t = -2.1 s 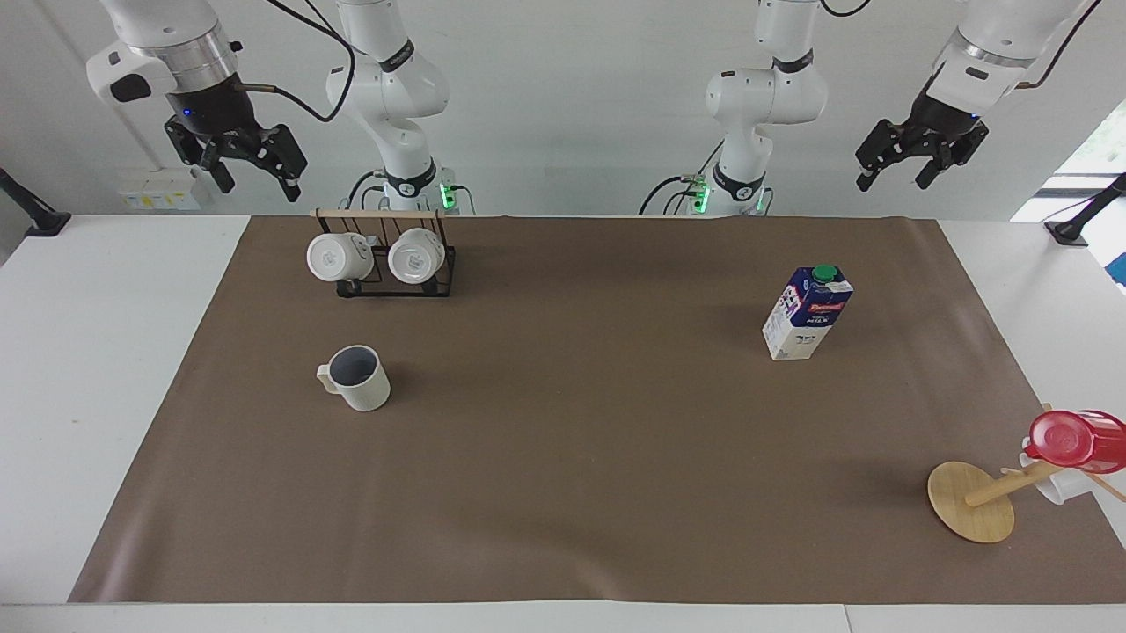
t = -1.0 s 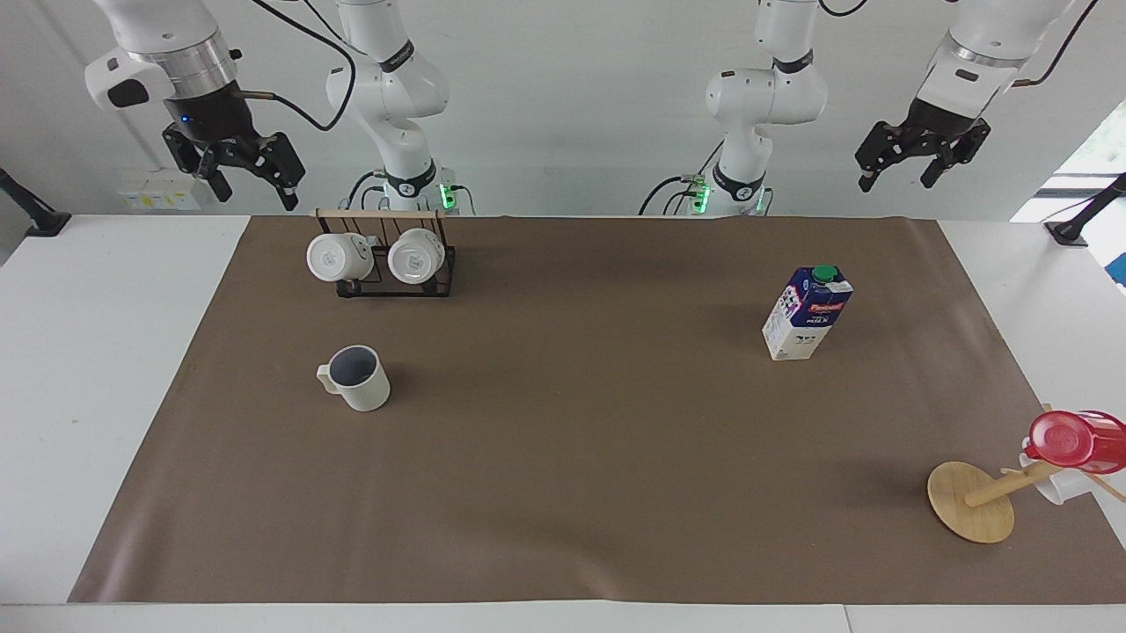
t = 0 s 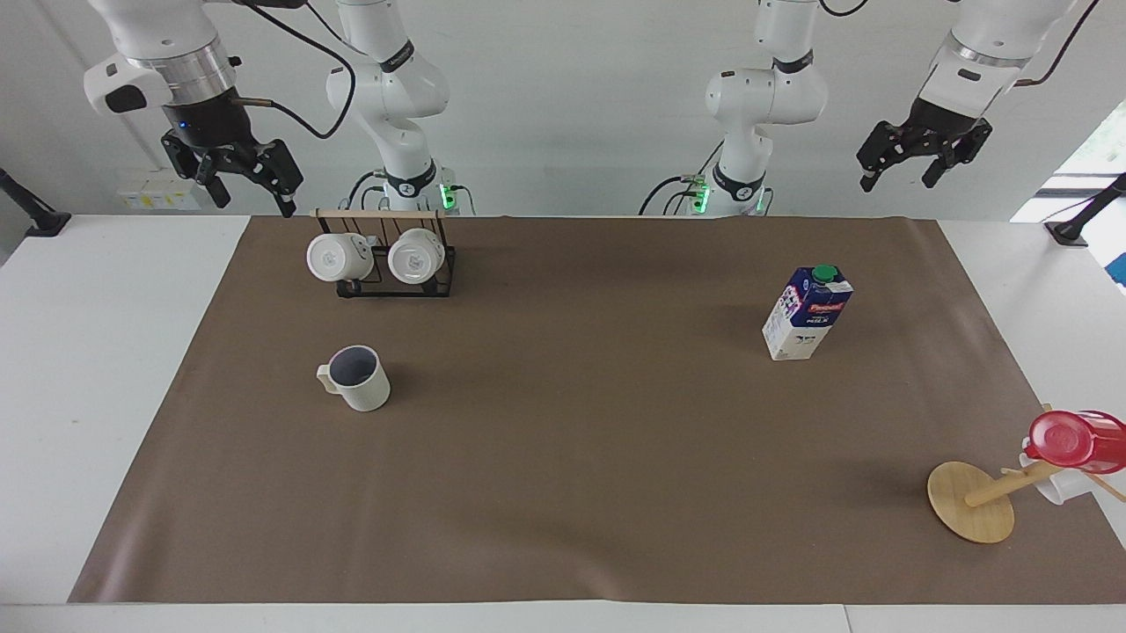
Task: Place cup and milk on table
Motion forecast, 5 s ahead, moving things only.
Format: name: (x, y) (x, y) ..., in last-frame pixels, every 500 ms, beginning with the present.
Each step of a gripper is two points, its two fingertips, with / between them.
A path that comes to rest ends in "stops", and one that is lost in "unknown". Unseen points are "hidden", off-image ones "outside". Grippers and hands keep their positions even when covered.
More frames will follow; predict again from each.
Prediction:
white mug with dark interior: (357, 378) (357, 378) (357, 378) (357, 378) (357, 378) (357, 378) (357, 378) (357, 377) (367, 363) (420, 339) (496, 328)
robot's right gripper: (227, 204)/(288, 213) (239, 216)/(300, 225) (269, 283)/(329, 292) (327, 359)/(380, 372) (346, 362)/(394, 376) (344, 373)/(390, 387) (356, 378)/(387, 388) (371, 384)/(373, 385) (382, 366)/(384, 366) (445, 336)/(447, 336) (521, 322)/(524, 322)

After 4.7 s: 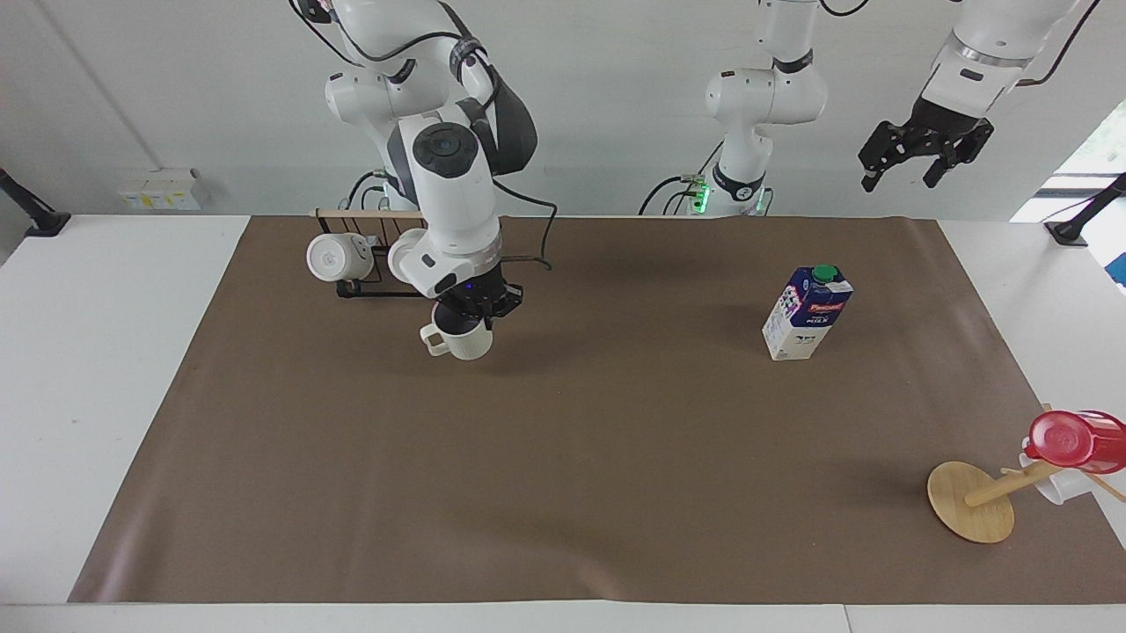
white mug with dark interior: (461, 331) (525, 326) (554, 345) stops
robot's left gripper: (871, 188)/(928, 183) (872, 188)/(929, 183) (872, 188)/(929, 183) (873, 188)/(930, 183) (873, 188)/(930, 183) (873, 188)/(930, 183) (873, 188)/(930, 183) (867, 193)/(924, 189) (839, 260)/(892, 256) (821, 285)/(870, 282) (807, 284)/(856, 283)
robot's right gripper: (484, 326)/(486, 326) (558, 319)/(560, 319) (580, 344)/(583, 345) (573, 350)/(575, 351) (578, 350)/(581, 350) (570, 350)/(591, 351) (542, 334)/(594, 337) (477, 308)/(533, 315) (396, 265)/(458, 274) (337, 215)/(398, 226) (262, 186)/(325, 190)

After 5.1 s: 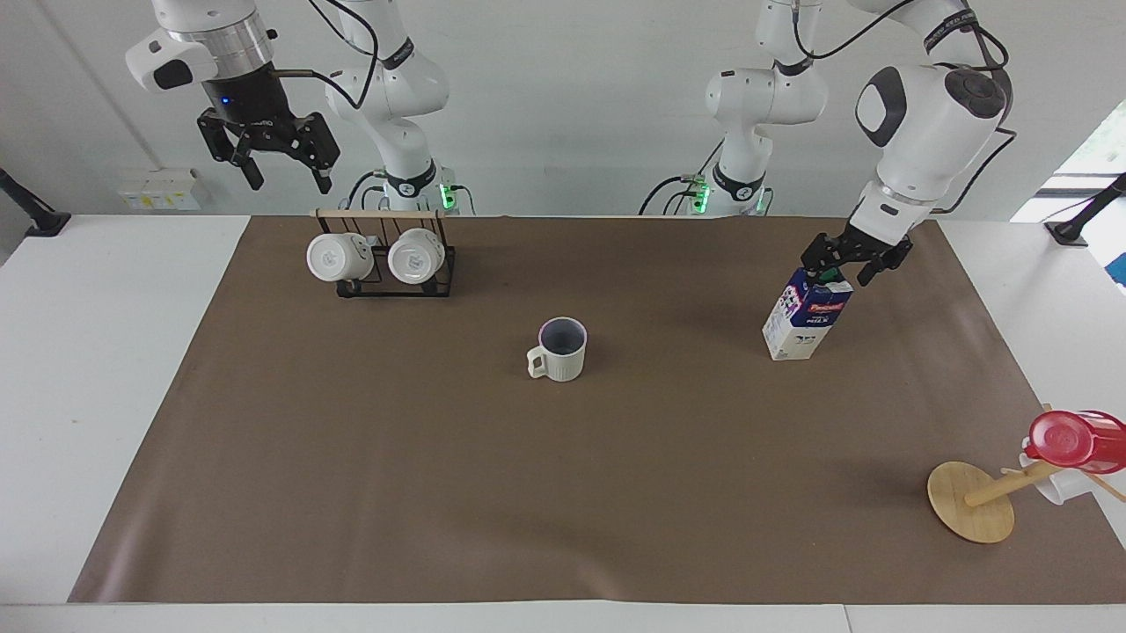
blue and white milk carton: (806, 313) (806, 313) (808, 315) (808, 315) (808, 315) (808, 315) (808, 315) (809, 314) (813, 311) (777, 306) (750, 305)
robot's left gripper: (801, 284)/(851, 283) (796, 281)/(848, 286) (799, 281)/(852, 286) (800, 281)/(853, 286) (800, 278)/(853, 285) (795, 280)/(847, 287) (798, 284)/(846, 291) (803, 287)/(840, 292) (814, 282)/(849, 287) (768, 275)/(801, 277) (735, 279)/(767, 280)
robot's right gripper: (265, 187)/(328, 190) (256, 191)/(318, 196) (240, 198)/(302, 204) (237, 187)/(302, 194) stops

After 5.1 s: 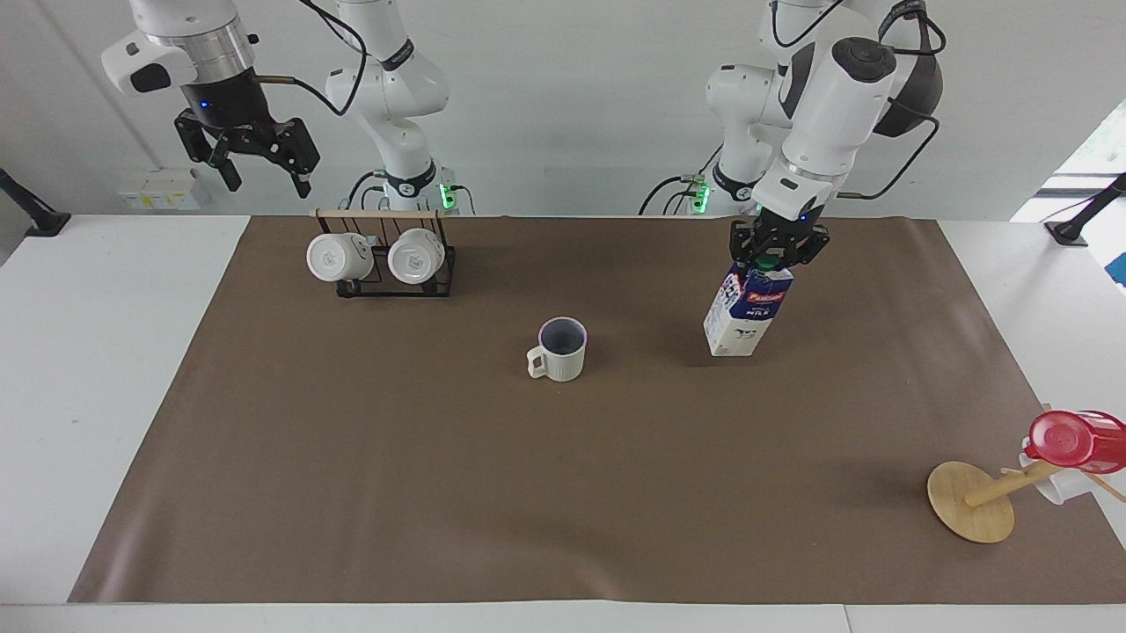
blue and white milk carton: (746, 306) (687, 322) (669, 317) (643, 326) (635, 331) (632, 331) (624, 332) stops
robot's left gripper: (722, 283)/(753, 284) (680, 296)/(712, 296) (662, 291)/(693, 291) (633, 303)/(664, 301) (626, 307)/(658, 305) (622, 309)/(653, 307) (613, 310)/(647, 308) (609, 309)/(652, 306) (603, 307)/(653, 302) (594, 280)/(646, 274) (710, 262)/(768, 260)

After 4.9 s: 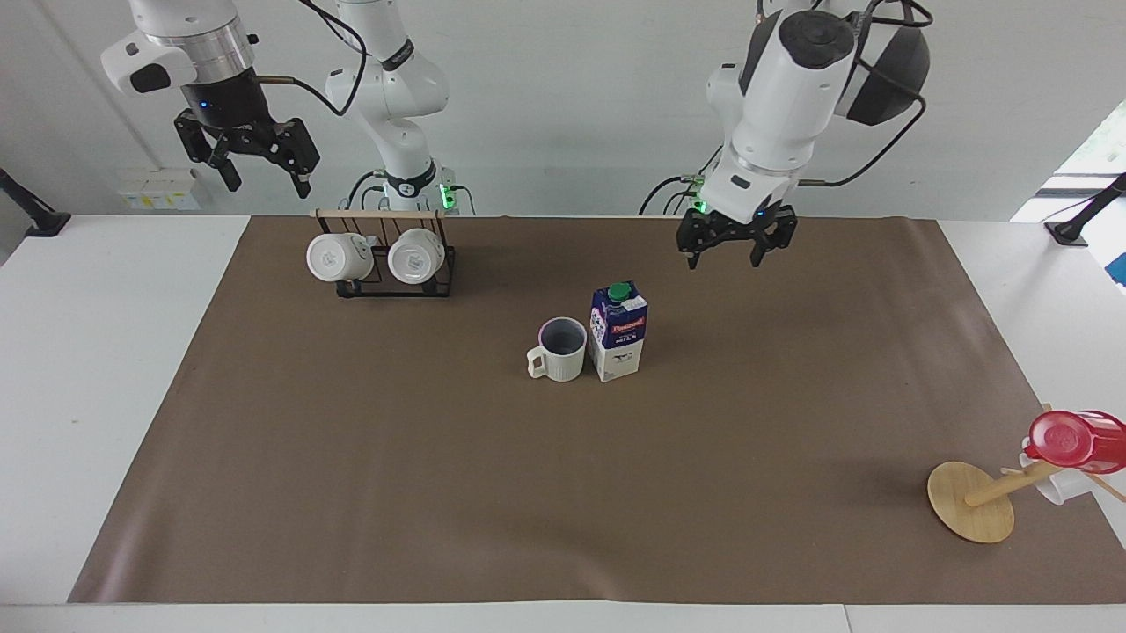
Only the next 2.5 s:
robot's left gripper: (694, 266)/(751, 263) (792, 231)/(854, 231) (823, 226)/(885, 228) (877, 229)/(937, 226) (848, 228)/(910, 228) (839, 227)/(901, 228)

